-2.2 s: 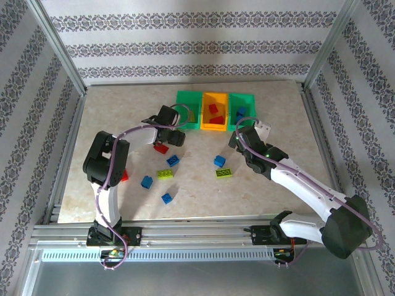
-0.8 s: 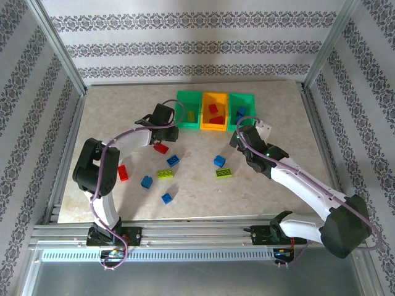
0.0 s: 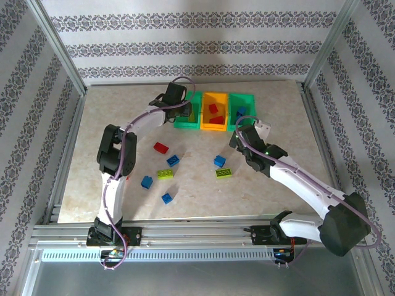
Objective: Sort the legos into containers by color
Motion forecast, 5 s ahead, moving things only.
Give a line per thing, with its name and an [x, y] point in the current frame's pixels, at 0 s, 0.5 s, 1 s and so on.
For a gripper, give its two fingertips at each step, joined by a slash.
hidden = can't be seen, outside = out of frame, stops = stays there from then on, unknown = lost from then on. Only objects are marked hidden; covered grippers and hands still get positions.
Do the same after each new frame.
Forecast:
robot's left gripper: [182, 108]/[188, 109] [181, 106]/[189, 106] [176, 108]/[189, 108] [159, 113]/[180, 111] [140, 125]/[161, 121] [136, 125]/[157, 120] [136, 126]/[157, 120] [134, 127]/[154, 122] stops
robot's right gripper: [239, 137]/[260, 146] [236, 140]/[258, 147] [228, 150]/[249, 155] [217, 159]/[234, 161] [215, 162]/[231, 163] [218, 160]/[232, 161] [220, 160]/[229, 160] [224, 151]/[229, 152] [236, 114]/[242, 115] [234, 110]/[244, 112] [235, 112]/[246, 114]

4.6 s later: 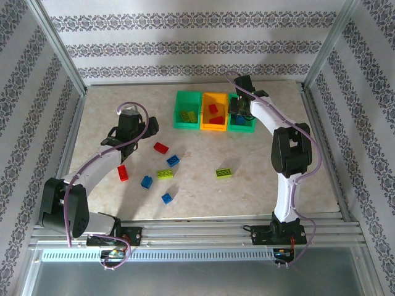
robot's left gripper: [131, 128]/[152, 122] [131, 128]/[152, 122] [127, 133]/[147, 126] [117, 140]/[135, 130] stops
robot's right gripper: [233, 109]/[244, 112] [235, 113]/[246, 115] [200, 141]/[218, 140] [167, 152]/[188, 146] [164, 160]/[181, 152] [166, 163]/[180, 155] [169, 163]/[179, 158] [176, 156]/[184, 152] [218, 120]/[227, 119] [236, 106]/[245, 107] [235, 108]/[247, 110]

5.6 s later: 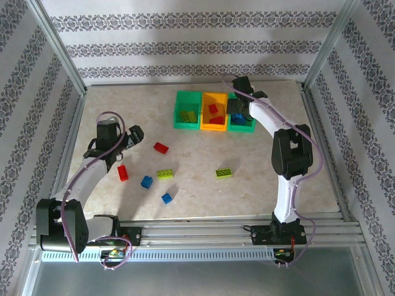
lime green lego brick: [165, 175] [165, 175] [165, 175] [165, 175] hidden hidden [165, 161] [164, 162] [165, 164] hidden hidden
robot's left gripper: [121, 142]/[139, 132] [144, 154]/[165, 154] [150, 168]/[170, 173] [151, 169]/[171, 175] [153, 166]/[171, 172] [155, 158]/[170, 161] [158, 150]/[176, 156] [157, 156]/[173, 163] [162, 163]/[171, 166] [163, 164]/[169, 166] [173, 133]/[178, 134]
robot's right gripper: [234, 109]/[253, 111] [232, 119]/[254, 121] [244, 126]/[267, 132] [249, 126]/[272, 134] [249, 126]/[272, 134] [249, 126]/[272, 134] [249, 128]/[272, 135] [250, 127]/[273, 136] [251, 129]/[274, 137] stops

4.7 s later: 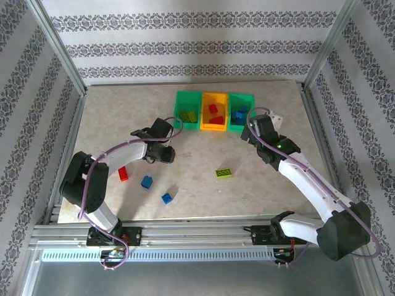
robot's left gripper: [165, 157]/[171, 158] [180, 116]/[186, 117] [186, 106]/[191, 107] [184, 108]/[192, 109] [182, 108]/[192, 109] [166, 102]/[186, 103] [116, 131]/[135, 122] [101, 143]/[119, 131] stops
robot's right gripper: [251, 129]/[273, 138] [250, 131]/[272, 140] [250, 132]/[272, 141] [248, 133]/[270, 141] [245, 134]/[268, 141] [237, 135]/[260, 140] [205, 137]/[227, 136] [167, 145]/[183, 139] [159, 150]/[172, 143] [158, 151]/[167, 145] [164, 151]/[169, 148]

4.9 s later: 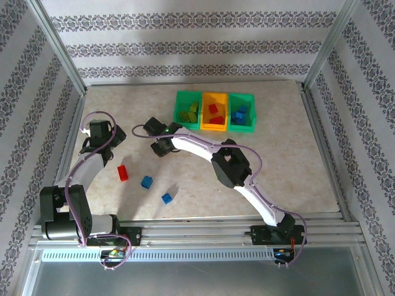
robot's right gripper: [161, 151]/[166, 148] [179, 137]/[184, 135] [208, 119]/[213, 118] [210, 109]/[215, 109] [207, 109]/[217, 109] [206, 110]/[216, 110] [195, 130]/[208, 127] [181, 160]/[194, 154] [173, 178]/[185, 170] [164, 193]/[175, 184] [162, 202]/[172, 195]

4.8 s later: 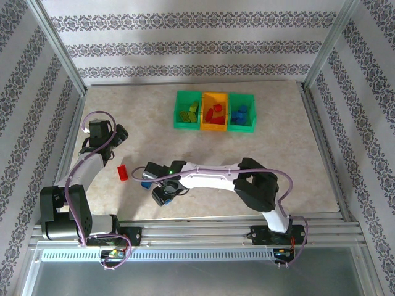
blue lego brick: [167, 199] hidden hidden hidden hidden hidden hidden hidden hidden [244, 114] hidden
robot's right gripper: [161, 199]/[172, 191] [163, 203]/[172, 196] [166, 200]/[173, 196] [179, 188]/[184, 185] [198, 151]/[203, 149] [228, 123]/[233, 123] [236, 106]/[241, 107] [238, 107]/[243, 107] [236, 107]/[243, 108] [236, 104]/[246, 105] [200, 120]/[214, 117]

